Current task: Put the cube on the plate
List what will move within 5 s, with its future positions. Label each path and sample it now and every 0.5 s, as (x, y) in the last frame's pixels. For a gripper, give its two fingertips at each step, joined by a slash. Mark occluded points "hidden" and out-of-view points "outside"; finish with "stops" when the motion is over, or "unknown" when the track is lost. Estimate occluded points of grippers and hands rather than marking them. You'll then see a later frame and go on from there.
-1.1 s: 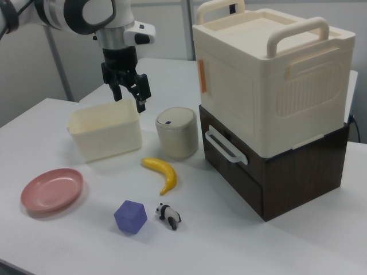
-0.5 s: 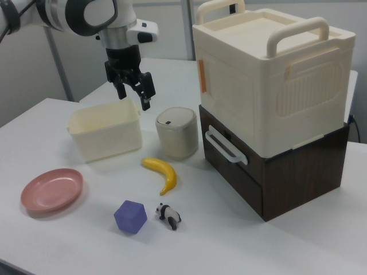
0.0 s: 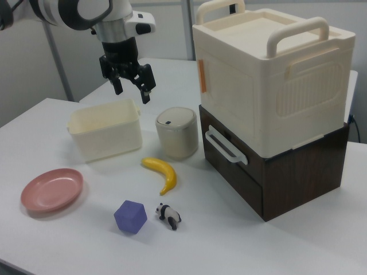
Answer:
purple cube: (131, 217) (131, 217) (131, 217) (131, 217) (131, 217) (131, 217) (131, 217) (131, 217) (131, 217) (128, 215) (123, 211)
gripper: (146, 102)/(121, 94) (148, 102)/(122, 95) (145, 102)/(119, 94) (142, 106)/(116, 97) (141, 107)/(116, 97) (127, 118)/(101, 108) (117, 152)/(91, 143) (125, 180)/(99, 175) (131, 197)/(105, 195) (140, 211)/(115, 210) (139, 220)/(119, 220)

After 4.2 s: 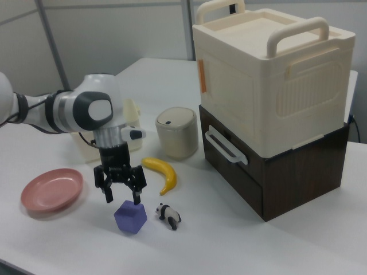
purple cube: (131, 217) (126, 213) (121, 210) (116, 207) (85, 182) (73, 179) (66, 182) (63, 184) stops
gripper: (137, 204)/(112, 202) (142, 213)/(117, 213) (138, 221)/(120, 221) (122, 210)/(107, 211) (88, 184)/(74, 185) (59, 177)/(48, 178) (59, 176)/(40, 176) (63, 166)/(45, 166) (104, 128)/(85, 125) (151, 111)/(132, 104) (152, 112)/(133, 102)

